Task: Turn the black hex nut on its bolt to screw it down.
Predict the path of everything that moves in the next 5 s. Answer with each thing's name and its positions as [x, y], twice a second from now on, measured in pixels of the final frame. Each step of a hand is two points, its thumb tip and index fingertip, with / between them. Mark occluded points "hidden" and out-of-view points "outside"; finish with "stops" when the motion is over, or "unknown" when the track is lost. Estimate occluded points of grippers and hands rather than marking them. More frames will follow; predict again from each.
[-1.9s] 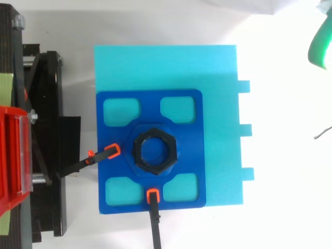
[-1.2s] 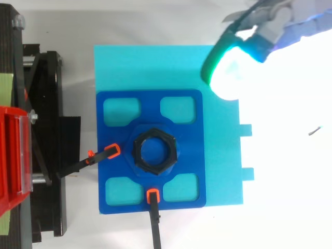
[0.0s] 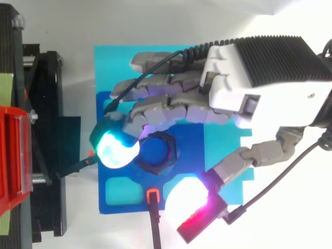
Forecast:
five-fingered robot hand: [174, 220]/[108, 160] [146, 238]/[88, 179] [136, 237]/[82, 182] [132, 243]/[84, 193] [147, 245]/[93, 201] [157, 241]/[101, 202] [157, 231]/[105, 191] [160, 225]/[109, 185] [163, 224]/[113, 186] [166, 224]/[116, 187] [168, 225]/[119, 188]

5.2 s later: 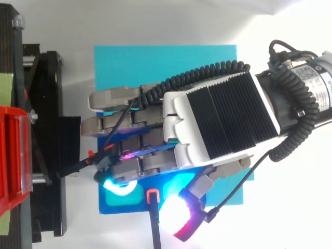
five-fingered robot hand: [169, 225]/[120, 189] [173, 209]/[122, 173] [178, 194]/[125, 157] [182, 184]/[126, 146] [185, 185]/[125, 145] [179, 210]/[119, 170] [172, 222]/[112, 183] [164, 221]/[106, 184] [168, 215]/[111, 178] [167, 218]/[111, 182] [169, 219]/[116, 183]

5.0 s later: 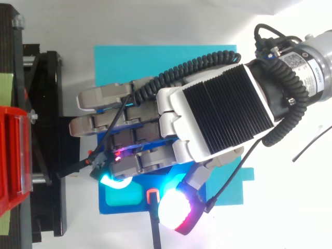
five-fingered robot hand: [169, 219]/[116, 183] [175, 217]/[122, 182] [178, 213]/[125, 179] [181, 206]/[127, 174] [186, 194]/[127, 164] [190, 182]/[130, 150] [199, 162]/[140, 130] [200, 156]/[143, 127] [188, 182]/[129, 155] [181, 207]/[121, 179] [182, 208]/[123, 180]

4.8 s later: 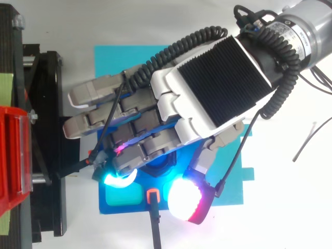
five-fingered robot hand: [181, 210]/[121, 182] [183, 205]/[127, 178] [187, 196]/[127, 173] [193, 177]/[130, 151] [207, 151]/[148, 126] [208, 171]/[143, 145] [191, 208]/[126, 179] [173, 219]/[112, 193] [170, 218]/[113, 194] [173, 213]/[117, 189] [175, 207]/[121, 184]

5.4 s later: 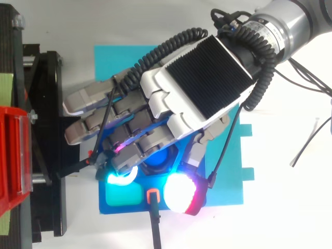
five-fingered robot hand: [177, 203]/[123, 179] [183, 189]/[126, 168] [199, 155]/[137, 132] [199, 169]/[135, 146] [198, 183]/[132, 160] [187, 203]/[119, 177] [158, 217]/[96, 185] [148, 223]/[89, 192] [151, 223]/[93, 195] [156, 219]/[100, 192] [163, 215]/[107, 187]

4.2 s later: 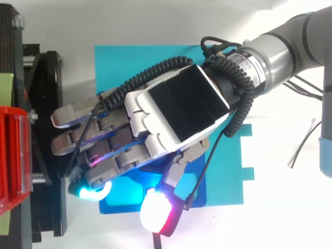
five-fingered robot hand: [153, 222]/[95, 196] [159, 218]/[103, 190] [166, 213]/[110, 185] [167, 209]/[114, 179] [168, 206]/[118, 176] [169, 205]/[119, 174] [170, 197]/[121, 166] [171, 197]/[121, 168] [174, 192]/[123, 163] [179, 181]/[126, 153] [186, 171]/[131, 143]

